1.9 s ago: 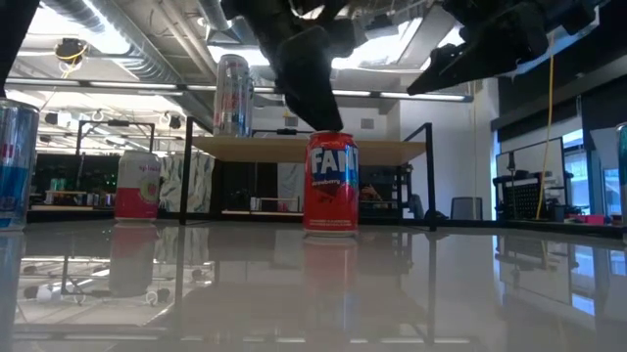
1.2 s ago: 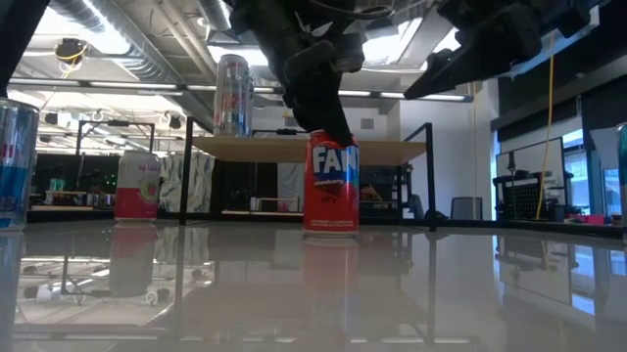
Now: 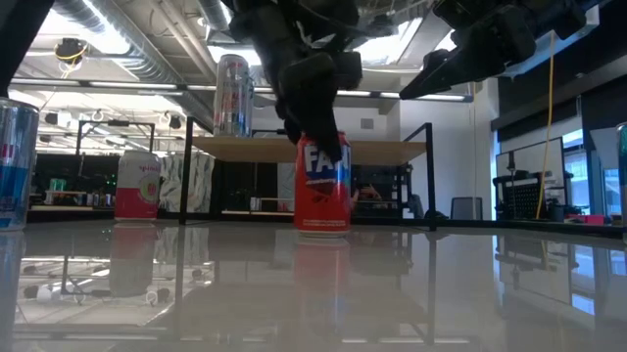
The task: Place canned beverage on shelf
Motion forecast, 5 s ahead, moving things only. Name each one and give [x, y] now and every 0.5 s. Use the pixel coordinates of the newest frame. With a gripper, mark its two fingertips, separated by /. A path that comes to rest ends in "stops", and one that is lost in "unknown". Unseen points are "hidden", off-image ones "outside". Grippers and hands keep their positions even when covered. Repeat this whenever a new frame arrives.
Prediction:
red strawberry Fanta can: [323, 184] [318, 135] [312, 86] [306, 63] [299, 79] [283, 101] [283, 101] [282, 114] [277, 116] stops
robot's left gripper: [330, 172]/[338, 161] [326, 176]/[327, 172] [319, 69]/[321, 61] [303, 72]/[304, 69] [303, 79]/[307, 73] [287, 102]/[289, 97] [286, 102]/[288, 96] [285, 117]/[287, 111] [281, 119]/[283, 114] stops

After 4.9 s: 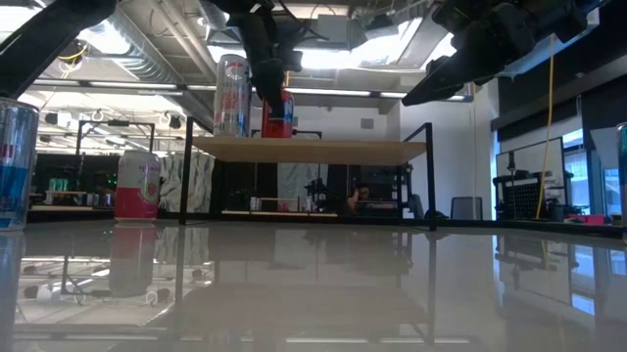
robot's left gripper: [281, 119]/[283, 115] [285, 110]/[286, 109] [295, 61]/[301, 64] [280, 38]/[288, 21] [231, 5]/outside outside outside outside outside stops
robot's right gripper: [422, 89]/[404, 103] [422, 89]/[404, 103] [420, 87]/[402, 100] [416, 61]/[393, 79] [432, 44]/[397, 71] outside/[420, 24] outside/[424, 19] outside/[431, 17] outside/[430, 14] stops

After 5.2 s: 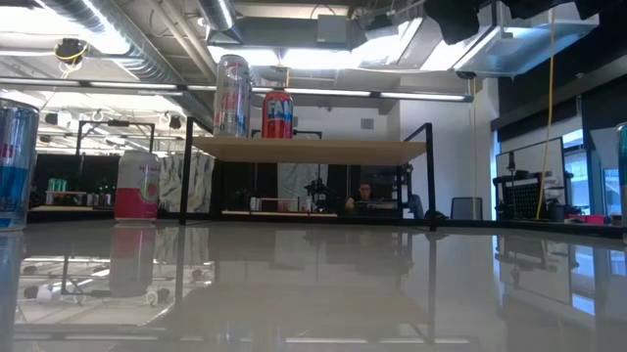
orange Fanta can: hidden hidden [50, 36] [252, 12] [264, 43] [276, 73] [284, 99] [278, 103] [276, 104] stops
robot's left gripper: outside outside outside outside [277, 23]/[281, 9] [281, 67]/[284, 58] [278, 96]/[281, 91] [273, 101]/[274, 99] [273, 101]/[275, 99] [273, 101]/[274, 100] [274, 92]/[273, 98]
robot's right gripper: outside/[428, 8] outside/[426, 9] outside/[429, 19] [486, 9]/[418, 38] [461, 25]/[410, 46] stops

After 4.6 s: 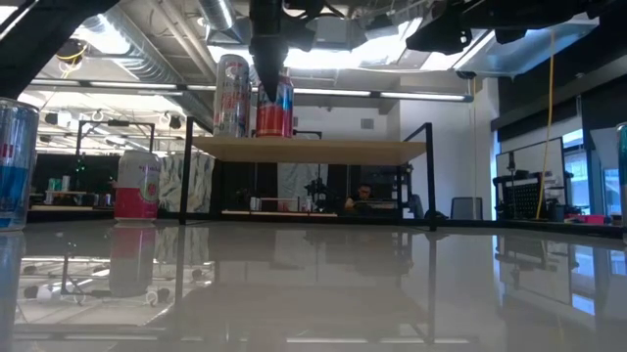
blue and silver Red Bull can: [625, 183] [625, 183] [625, 183] [625, 183] [625, 183] [625, 183] [625, 183] [625, 183] [624, 181] [597, 150] [514, 102]
robot's left gripper: [273, 100]/[273, 100] [274, 88]/[273, 94] [272, 30]/[276, 22] [259, 42]/[255, 29] [283, 82]/[265, 68] [259, 71]/[209, 22] [256, 69]/[204, 18] [254, 73]/[201, 25] [254, 73]/[201, 25] [259, 65]/[208, 12] [255, 73]/[209, 21]
robot's right gripper: [459, 23]/[409, 45] [459, 23]/[409, 45] [465, 22]/[411, 46] [469, 19]/[413, 46] [490, 51]/[468, 86] [571, 74]/[575, 93] [620, 103]/[622, 111] outside outside outside [520, 36]/[513, 53]

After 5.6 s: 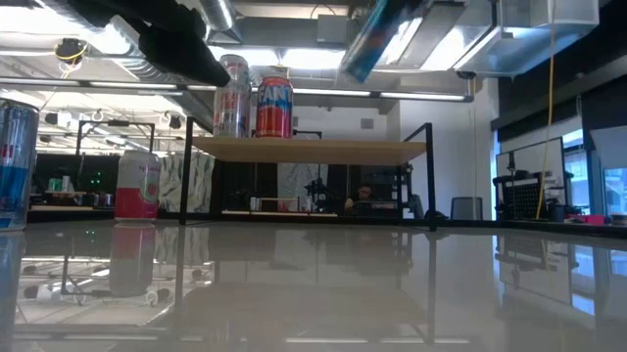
blue and silver Red Bull can: [375, 37] [376, 69] [376, 88] [370, 91] [351, 106] [349, 149] [346, 176] [328, 178] [313, 179] stops
robot's left gripper: [228, 82]/[184, 26] [235, 86]/[200, 37] [249, 90]/[223, 57] [262, 98]/[244, 75] [251, 90]/[225, 59] [226, 117]/[208, 95] [227, 116]/[208, 94] [227, 116]/[208, 94] [233, 114]/[221, 95] [273, 116]/[272, 100] [309, 76]/[312, 59]
robot's right gripper: [384, 27]/[388, 33] [383, 74]/[388, 79] [381, 73]/[385, 81] [379, 62]/[380, 74] [356, 53]/[349, 68] [367, 136]/[360, 142] [366, 155]/[358, 159] [361, 153]/[351, 160] [384, 115]/[370, 132] [433, 110]/[410, 129] [428, 109]/[409, 122]

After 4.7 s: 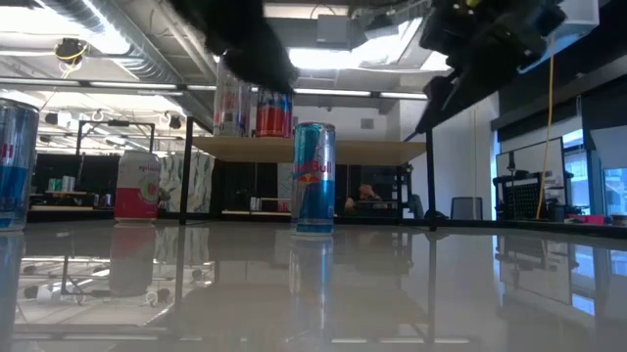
blue and silver Red Bull can: [313, 179] [313, 179] [313, 179] [311, 179] [313, 138] [315, 87] [317, 36] [315, 69] [313, 102] [310, 111] [310, 111]
robot's left gripper: [296, 95]/[298, 76] [313, 96]/[312, 79] [321, 141]/[312, 129] [325, 148]/[318, 140] [320, 141]/[314, 133] [336, 47]/[333, 38] [316, 20]/[320, 12] [315, 61]/[318, 53] [313, 95]/[316, 88] [311, 100]/[314, 94] [312, 100]/[315, 93]
robot's right gripper: [442, 115]/[418, 131] [414, 99]/[399, 112] [403, 129]/[390, 138] [409, 139]/[395, 147] stops

